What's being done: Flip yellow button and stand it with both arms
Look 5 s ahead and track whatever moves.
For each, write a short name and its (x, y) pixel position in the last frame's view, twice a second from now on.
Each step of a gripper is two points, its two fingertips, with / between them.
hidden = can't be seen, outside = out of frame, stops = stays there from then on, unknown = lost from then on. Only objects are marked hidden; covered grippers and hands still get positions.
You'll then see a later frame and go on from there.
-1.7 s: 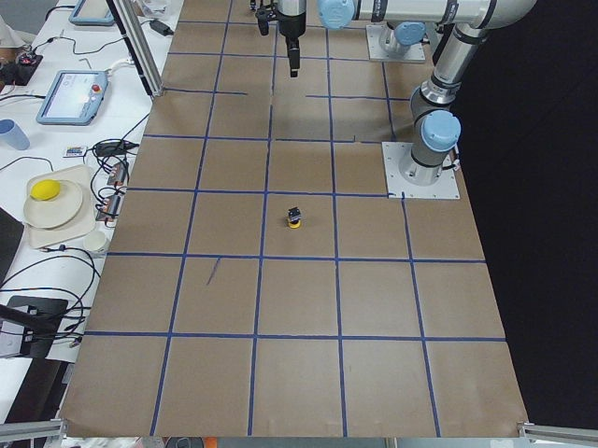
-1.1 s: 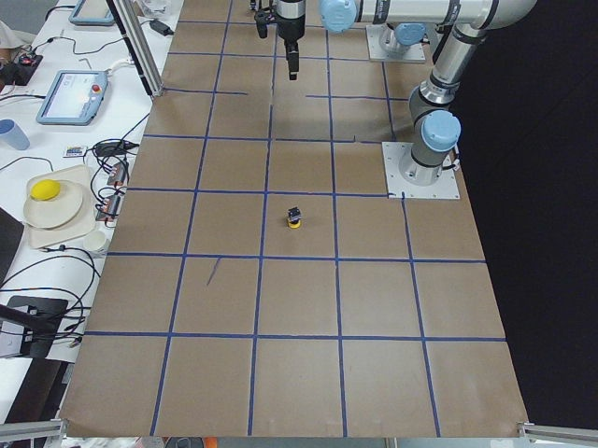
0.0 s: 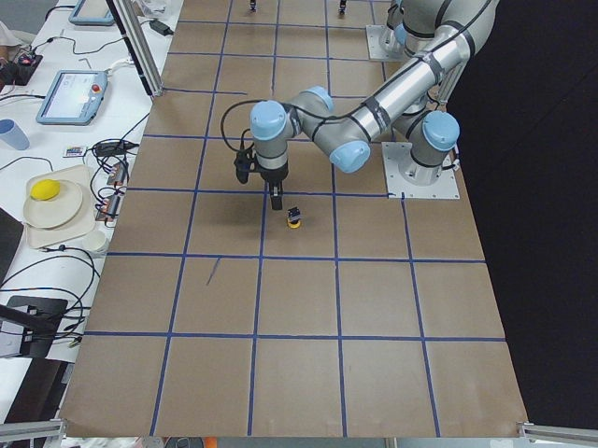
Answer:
yellow push button with black body: (294, 217) (294, 217) (294, 217) (294, 218) (294, 218) (294, 218) (285, 164) (275, 99) hidden hidden hidden
gripper: (277, 209)/(278, 199) (285, 218)/(285, 206) (294, 227)/(292, 214) (296, 228)/(294, 216) (296, 225)/(294, 216) (295, 222)/(294, 216) (285, 166)/(286, 161) (273, 101)/(277, 98) outside outside outside

